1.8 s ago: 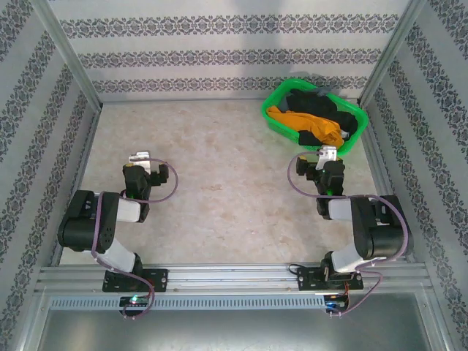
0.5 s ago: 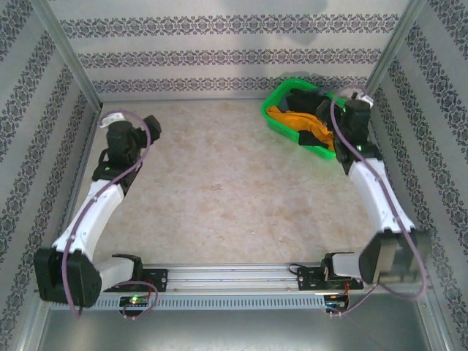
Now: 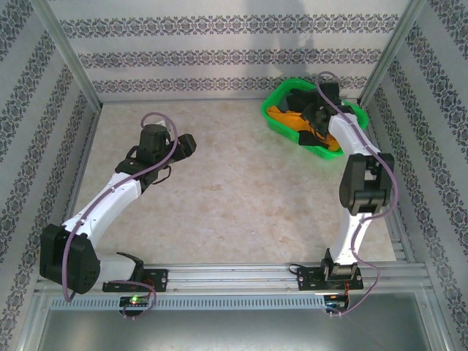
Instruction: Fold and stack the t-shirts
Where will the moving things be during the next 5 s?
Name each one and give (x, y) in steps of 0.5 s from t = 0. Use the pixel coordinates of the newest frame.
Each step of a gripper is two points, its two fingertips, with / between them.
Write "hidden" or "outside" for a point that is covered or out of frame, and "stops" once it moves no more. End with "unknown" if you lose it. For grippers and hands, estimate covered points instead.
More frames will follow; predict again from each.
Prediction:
orange t-shirt: (309, 126) (309, 127) (316, 91) (244, 120) (198, 149) (175, 174) (175, 174) (175, 174) (170, 175) (175, 163) (190, 153)
robot's left gripper: (174, 148)/(191, 141) (176, 148)/(190, 142) (174, 149)/(187, 144) (161, 146)/(175, 140) (132, 159)/(149, 151) (158, 178)/(173, 170) (182, 181)/(193, 172) (173, 161)/(173, 161) (156, 161)/(157, 160) (142, 145)/(142, 145) (117, 117)/(118, 117)
robot's right gripper: (309, 116)/(320, 127) (309, 124)/(310, 124) (322, 73)/(322, 73) (250, 74)/(250, 75) (171, 146)/(186, 144) (226, 152)/(238, 156) (236, 148)/(247, 154) (221, 156)/(230, 163) (202, 157)/(210, 163) (207, 156)/(208, 157) (259, 110)/(259, 110)

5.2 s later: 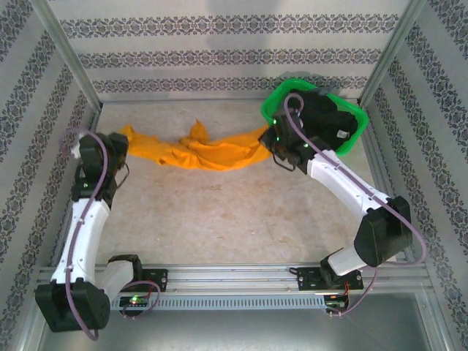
orange t-shirt: (199, 150) (203, 181) (203, 181) (203, 181) (203, 181) (203, 181) (201, 181) (194, 182) stops
robot's left gripper: (120, 139)/(121, 135) (122, 182)/(128, 168) (134, 179)/(140, 168) (143, 186)/(148, 174) (125, 189)/(131, 174) (129, 196)/(136, 187) (128, 191)/(129, 190) (109, 198)/(110, 198) (115, 202)/(115, 202) (116, 200)/(116, 199) (117, 193)/(118, 193)
robot's right gripper: (266, 137)/(267, 138) (273, 171)/(282, 176) (266, 175)/(276, 180) (269, 177)/(278, 182) (269, 177)/(278, 182) (270, 177)/(279, 182) (277, 180)/(286, 186) (280, 183)/(285, 188) (281, 187)/(289, 195) (284, 194)/(290, 202) (287, 171)/(288, 172)

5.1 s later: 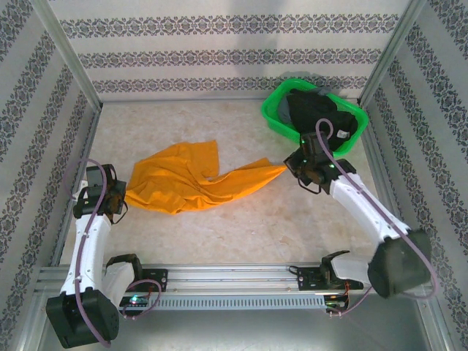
orange t-shirt: (193, 179) (205, 178) (216, 178) (214, 180) (214, 180) (214, 180) (216, 169) (217, 158) (229, 148) (220, 134) (197, 124)
green plastic basket: (314, 118) (314, 118) (314, 118) (314, 118) (314, 118) (314, 118) (316, 117) (317, 116) (337, 119) (341, 119) (341, 119)
black t-shirt: (321, 119) (321, 119) (321, 119) (321, 119) (321, 119) (321, 119) (321, 118) (321, 116) (342, 119) (349, 121) (349, 121)
robot's left gripper: (117, 192)/(117, 192) (113, 187)/(113, 186) (112, 182)/(113, 182) (114, 181)/(114, 181) (115, 181)/(115, 181) (116, 183)/(116, 182) (120, 183)/(120, 183) (132, 177)/(132, 176) (146, 169)/(146, 169) (126, 131)/(126, 130) (57, 93)/(57, 92)
robot's right gripper: (290, 165)/(290, 165) (307, 157)/(308, 157) (288, 119)/(289, 120) (278, 139)/(286, 145) (278, 204)/(289, 207) (274, 206)/(283, 208) (270, 165)/(271, 165) (266, 133)/(267, 133) (295, 123)/(296, 123) (298, 91)/(299, 91) (335, 81)/(335, 81)

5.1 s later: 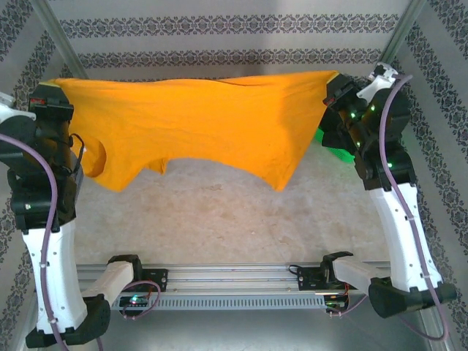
orange t-shirt: (192, 123) (200, 149) (175, 87) (182, 104) (189, 122) (196, 139) stops
robot's left gripper: (51, 85)/(51, 84) (99, 97)/(99, 96) (68, 87)/(68, 87) (121, 203)/(128, 187) (137, 176)/(143, 167) (149, 160)/(155, 154) (156, 160)/(159, 158) (151, 167)/(161, 161) (152, 164)/(158, 161) (155, 162)/(157, 161) (152, 167)/(153, 167)
robot's right gripper: (334, 77)/(334, 77) (290, 72)/(291, 72) (314, 67)/(314, 67) (302, 175)/(311, 185) (288, 165)/(297, 171) (288, 147)/(296, 154) (287, 146)/(295, 152) (287, 144)/(295, 150) (287, 144)/(295, 150) (288, 144)/(296, 150) (293, 140)/(300, 147)

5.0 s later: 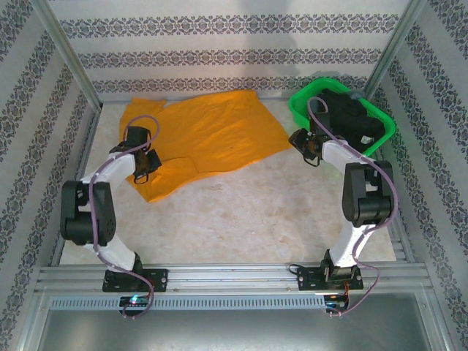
orange t-shirt: (197, 139) (197, 139) (197, 138) (194, 137) (194, 138) (197, 141) (206, 148) (215, 157) (220, 165) (219, 161) (217, 156)
robot's left gripper: (152, 167)/(152, 167) (145, 168)/(145, 167) (144, 168)/(145, 167) (129, 178)/(130, 177) (135, 179)/(136, 179) (136, 173)/(136, 173) (151, 174)/(151, 174) (140, 210)/(141, 209) (143, 202)/(143, 202) (153, 159)/(153, 159) (151, 147)/(151, 147)
robot's right gripper: (293, 141)/(300, 147) (291, 136)/(298, 142) (285, 138)/(293, 143) (284, 145)/(294, 150) (280, 153)/(290, 157) (283, 153)/(284, 153) (290, 161)/(291, 161) (305, 193)/(306, 193) (308, 207)/(309, 207) (307, 188)/(307, 188) (303, 176)/(304, 176)

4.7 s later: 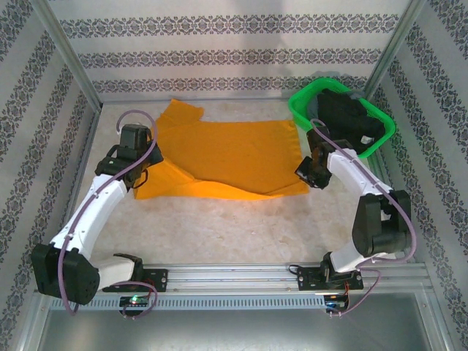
orange t-shirt: (218, 156) (217, 156) (217, 155) (217, 154) (217, 154) (217, 154) (217, 154) (217, 153) (214, 148) (212, 153) (212, 177)
robot's left gripper: (151, 151)/(151, 151) (152, 143)/(152, 143) (156, 136)/(156, 136) (150, 134)/(150, 134) (147, 135)/(154, 134) (126, 172)/(140, 163) (132, 195)/(140, 187) (138, 188)/(138, 187) (127, 154)/(128, 154) (123, 191)/(123, 191) (125, 230)/(126, 228)
robot's right gripper: (306, 182)/(306, 182) (303, 175)/(303, 175) (301, 171)/(302, 172) (305, 171)/(306, 171) (302, 167)/(305, 169) (306, 170)/(318, 180) (298, 185)/(310, 194) (300, 187)/(304, 190) (302, 152)/(303, 152) (305, 177)/(305, 178) (307, 211)/(307, 211)

